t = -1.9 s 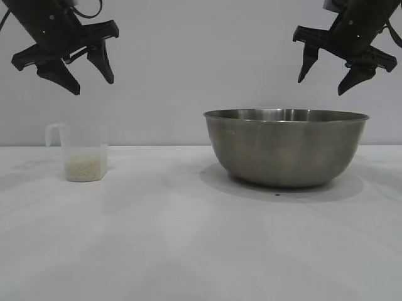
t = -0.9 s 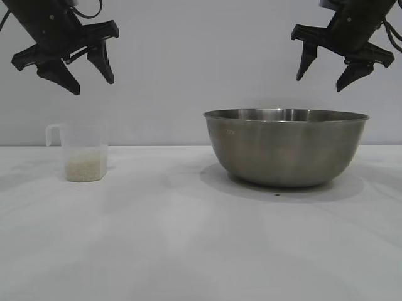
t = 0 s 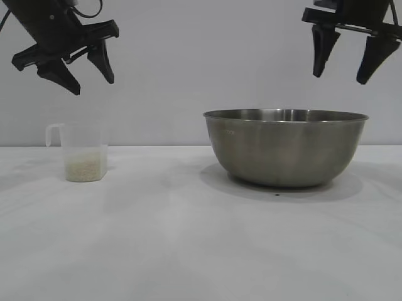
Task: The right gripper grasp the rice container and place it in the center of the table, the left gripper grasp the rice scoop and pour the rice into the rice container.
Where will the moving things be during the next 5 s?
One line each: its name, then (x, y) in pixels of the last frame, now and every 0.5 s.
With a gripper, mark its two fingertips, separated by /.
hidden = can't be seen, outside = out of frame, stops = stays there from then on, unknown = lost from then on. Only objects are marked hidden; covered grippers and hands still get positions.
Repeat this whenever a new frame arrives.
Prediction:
stainless steel bowl: (286, 147) (286, 147) (286, 147) (286, 147) (280, 148) (247, 151) (220, 154) stops
right gripper: (317, 77)/(362, 83) (321, 98)/(367, 106) (327, 122)/(370, 130) (338, 148)/(363, 156) (338, 155)/(345, 161) (307, 151)/(315, 157) (285, 147)/(296, 152) (277, 127)/(314, 133) (291, 90)/(341, 95) outside outside

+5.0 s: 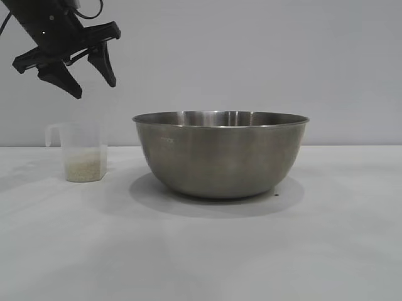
left gripper: (79, 98)/(114, 86) (80, 99)/(114, 87) (79, 100)/(113, 88) (77, 101)/(112, 91) (73, 96)/(107, 90) (61, 51)/(95, 45) (30, 31)/(65, 25) outside outside outside outside

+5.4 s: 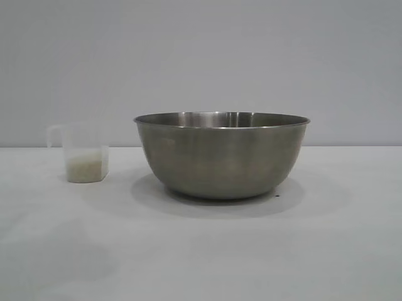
clear plastic measuring cup: (83, 151) (83, 151) (83, 151) (83, 151) (83, 151) (83, 151) (82, 152) (88, 151) (93, 151) (96, 150) (97, 134)
white rice: (85, 169) (85, 169) (85, 169) (85, 169) (85, 169) (85, 169) (84, 169) (90, 168) (95, 167) (98, 166) (99, 150)
left gripper: outside outside outside (30, 143)/(19, 135) (45, 142)/(34, 136) (56, 137)/(48, 134) (56, 134)/(54, 133) (64, 136)/(62, 135) (71, 135)/(68, 134) (75, 134)/(72, 133) (79, 116)/(76, 115)

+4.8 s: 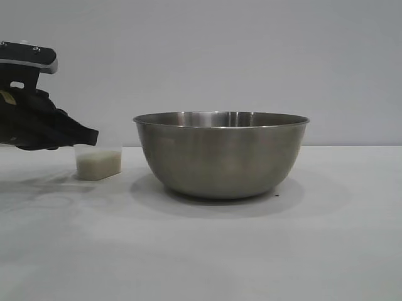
clear plastic measuring cup: (97, 150) (103, 111) (128, 57) (162, 37) (197, 40) (199, 58) (197, 77) (188, 86) (184, 87) (188, 83) (192, 64)
white rice: (99, 166) (103, 127) (127, 73) (159, 54) (193, 58) (198, 73) (197, 96) hidden hidden hidden hidden
left gripper: (76, 134)/(73, 132) (85, 91)/(83, 90) (113, 31)/(111, 27) (152, 7)/(151, 3) (188, 2)/(188, 0) (202, 25)/(205, 19) (207, 42)/(212, 35) (203, 55)/(209, 49) (202, 59)/(207, 53) (206, 58)/(213, 53) (212, 45)/(219, 39)

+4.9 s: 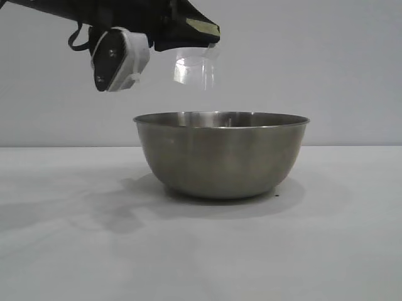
clear plastic measuring cup: (195, 70) (178, 32) (141, 38) (100, 54) (83, 83) (85, 120) (87, 152) (92, 152) stops
left gripper: (212, 45)/(219, 39) outside outside (64, 48)/(62, 45) (65, 68)/(62, 66) (65, 104)/(63, 102) (66, 136)/(62, 134) (69, 141)/(56, 137) (45, 140)/(30, 136) (20, 118)/(7, 112) (9, 103)/(0, 95)

